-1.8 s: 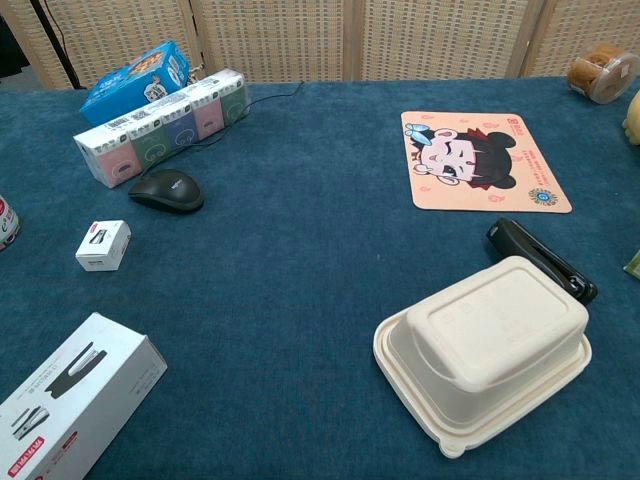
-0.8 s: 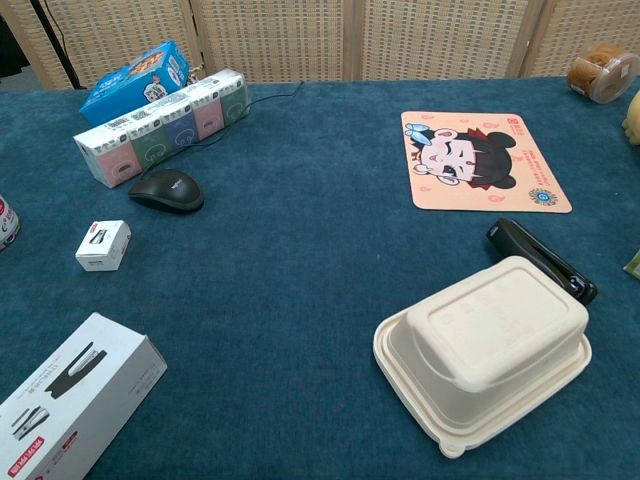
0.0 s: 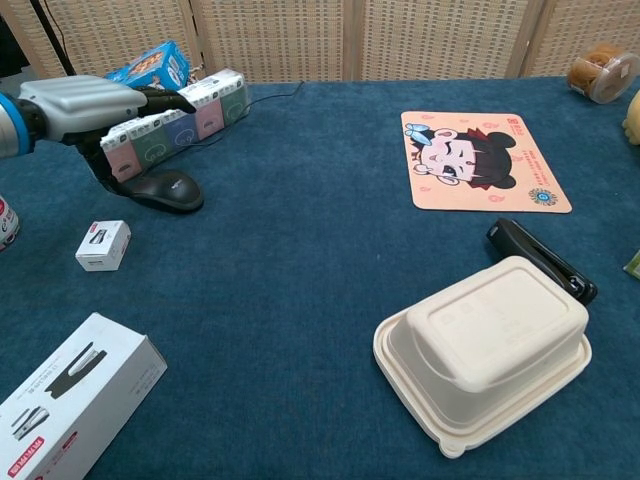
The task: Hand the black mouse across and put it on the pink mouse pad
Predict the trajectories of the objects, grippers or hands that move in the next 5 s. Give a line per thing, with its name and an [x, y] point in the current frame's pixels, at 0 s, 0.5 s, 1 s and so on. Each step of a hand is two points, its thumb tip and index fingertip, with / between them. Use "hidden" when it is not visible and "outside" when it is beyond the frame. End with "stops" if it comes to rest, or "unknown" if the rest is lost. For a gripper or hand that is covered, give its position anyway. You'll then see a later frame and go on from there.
black wired mouse: [167, 191] [167, 191] [167, 191] [174, 180] [254, 179] [355, 209] [377, 231] [384, 239] stops
left robot hand: [131, 194]/[195, 111] [146, 205]/[206, 136] [155, 209]/[198, 163] [164, 200]/[197, 165] [238, 201]/[282, 166] [331, 228]/[387, 196] [344, 234]/[432, 174] [289, 196]/[389, 94] outside outside outside

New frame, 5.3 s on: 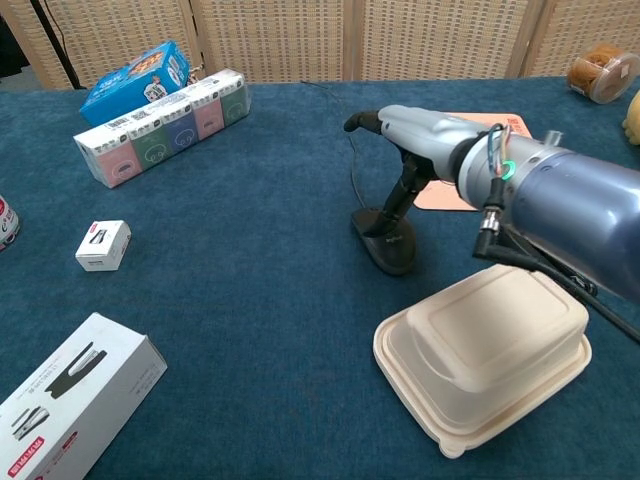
black wired mouse: [384, 239] [386, 237] [396, 230] [398, 226] [401, 210] [434, 179] [494, 158] [529, 162] [531, 170] [525, 175] [525, 179]
right robot hand: [364, 233]/[345, 128] [361, 248]/[346, 147] [388, 253]/[382, 158] [386, 256]/[387, 168] [384, 229]/[394, 173] [416, 196]/[429, 156] [474, 172]/[489, 135] [502, 171]/[525, 142] [500, 176]/[530, 149] [493, 179]/[525, 152] [491, 178]/[543, 137]

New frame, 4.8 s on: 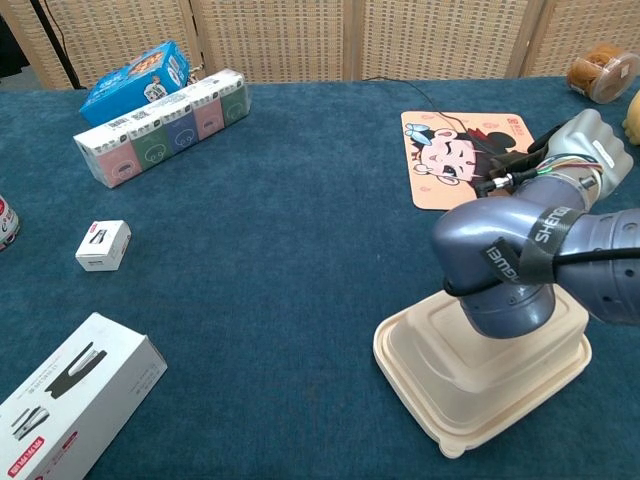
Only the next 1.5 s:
black wired mouse: [527, 174] [521, 186] stops
right robot hand: [494, 178]/[527, 151] [486, 178]/[567, 115] [448, 125]/[523, 51] [507, 74]/[558, 7]

